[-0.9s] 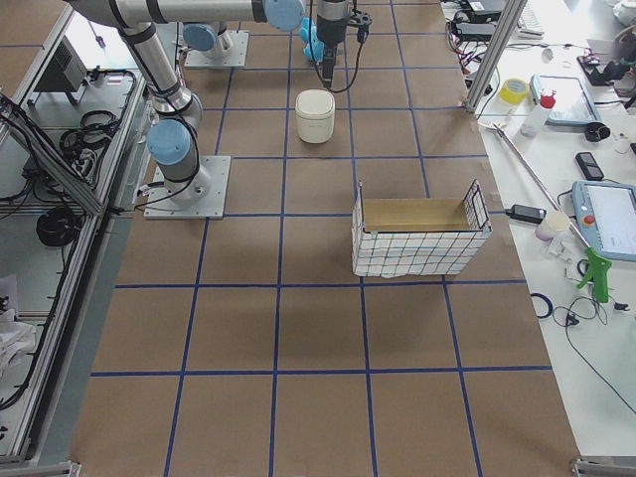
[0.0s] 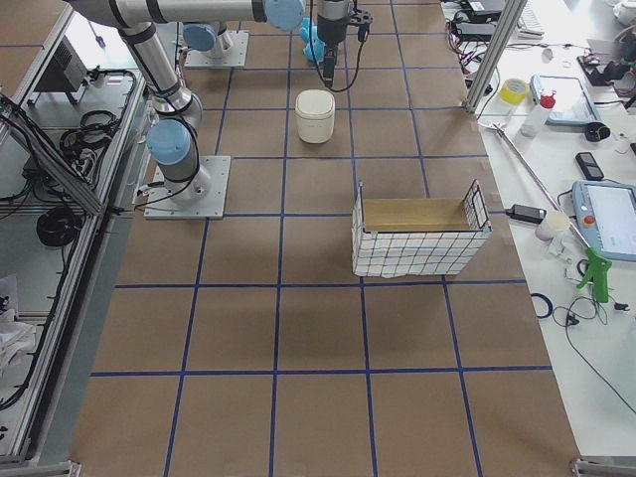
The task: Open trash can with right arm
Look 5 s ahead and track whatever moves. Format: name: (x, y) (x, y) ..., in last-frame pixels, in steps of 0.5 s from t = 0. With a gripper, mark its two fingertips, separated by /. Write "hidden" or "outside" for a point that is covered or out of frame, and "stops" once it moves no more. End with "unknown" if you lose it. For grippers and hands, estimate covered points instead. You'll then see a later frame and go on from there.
black robot gripper: (328, 85)/(328, 83) (329, 85)/(329, 83) (328, 85)/(328, 83) (327, 86)/(327, 84) (326, 86)/(326, 84) (325, 86)/(325, 84) (325, 86)/(325, 84) (324, 86)/(324, 84) (323, 86)/(323, 84) (321, 94)/(321, 92) (320, 100)/(320, 98)

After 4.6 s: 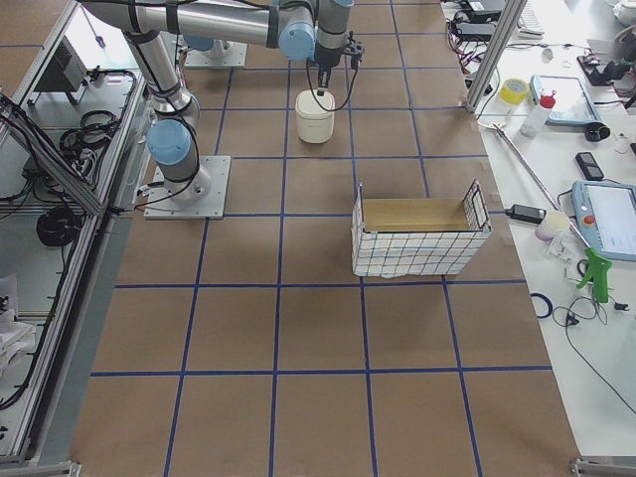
white trash can lid: (315, 101) (315, 101) (315, 101) (315, 101) (315, 101) (315, 101) (315, 101) (315, 101) (315, 99) (315, 93) (315, 87)
black robot gripper: (320, 96)/(320, 94) (320, 102)/(320, 100) (320, 107)/(320, 105) (320, 111)/(320, 109) (321, 110)/(321, 108) (322, 110)/(322, 108) (325, 103)/(325, 101) (328, 96)/(328, 94) (329, 91)/(329, 89) stops

